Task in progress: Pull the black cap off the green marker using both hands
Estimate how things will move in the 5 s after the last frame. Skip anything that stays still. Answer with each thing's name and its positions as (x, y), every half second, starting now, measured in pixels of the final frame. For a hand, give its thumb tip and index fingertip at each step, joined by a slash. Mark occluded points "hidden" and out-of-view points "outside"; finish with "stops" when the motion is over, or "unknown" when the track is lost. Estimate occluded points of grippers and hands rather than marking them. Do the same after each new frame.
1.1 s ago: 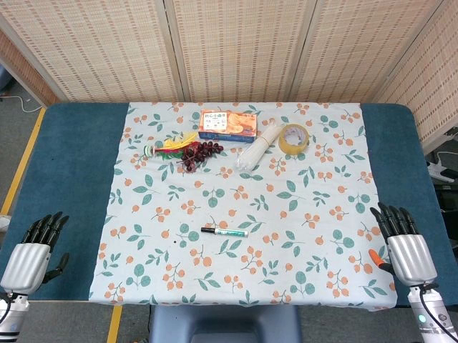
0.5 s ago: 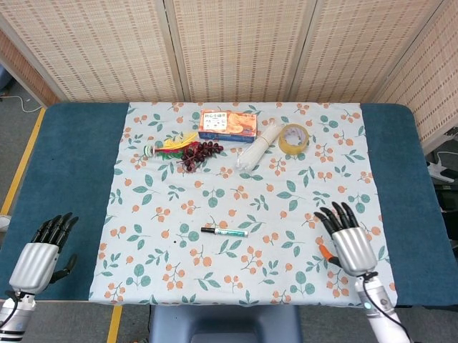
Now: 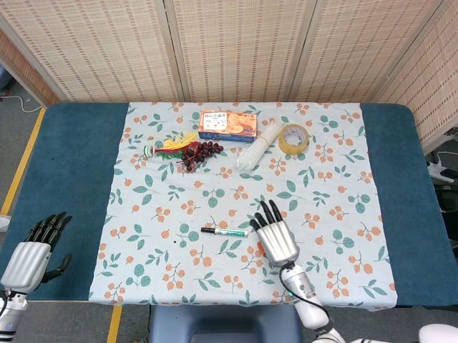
green and white marker: (227, 232) (227, 232) (226, 234) (227, 234) (226, 233) (229, 229) (236, 222) (241, 222) (220, 224) (212, 223) (210, 224)
black marker cap: (208, 230) (208, 230) (208, 231) (209, 235) (207, 230) (211, 226) (220, 218) (226, 218) (205, 221) (196, 220) (195, 220)
left robot hand: (69, 254)/(71, 217) (67, 255)/(68, 217) (66, 253)/(67, 216) (66, 253)/(67, 216) (66, 253)/(67, 216) (77, 249)/(80, 214) (110, 239)/(117, 207) (151, 227)/(158, 201) (176, 225)/(182, 206) (185, 227)/(190, 212) (191, 228)/(196, 213)
right robot hand: (258, 243)/(251, 221) (240, 237)/(233, 221) (235, 238)/(227, 223) (237, 238)/(230, 220) (236, 237)/(231, 223) (238, 234)/(237, 224) (246, 228)/(245, 218) (249, 228)/(249, 219) (228, 230)/(228, 221) (219, 229)/(219, 220) (217, 229)/(218, 221)

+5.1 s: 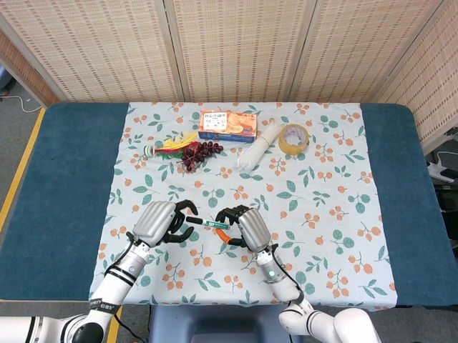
green and white marker: (210, 224) (210, 224) (208, 226) (207, 226) (207, 226) (214, 223) (226, 218) (235, 217) (241, 222) stops
black marker cap: (195, 220) (195, 222) (193, 224) (192, 223) (192, 221) (187, 215) (175, 213) (178, 225) (197, 232) stops
left robot hand: (192, 228)/(197, 214) (195, 229)/(198, 218) (195, 227)/(198, 217) (196, 227)/(197, 220) (196, 225)/(197, 218) (191, 219)/(192, 212) (178, 217)/(179, 211) (175, 229)/(178, 212) (183, 236)/(189, 203) (150, 242)/(156, 207) (86, 254)/(89, 219)
right robot hand: (217, 229)/(218, 221) (218, 229)/(218, 221) (214, 232)/(215, 223) (213, 232)/(214, 223) (214, 231)/(214, 223) (219, 228)/(219, 220) (233, 222)/(232, 214) (245, 221)/(242, 212) (257, 224)/(250, 206) (308, 232)/(302, 197) (390, 248)/(397, 208)

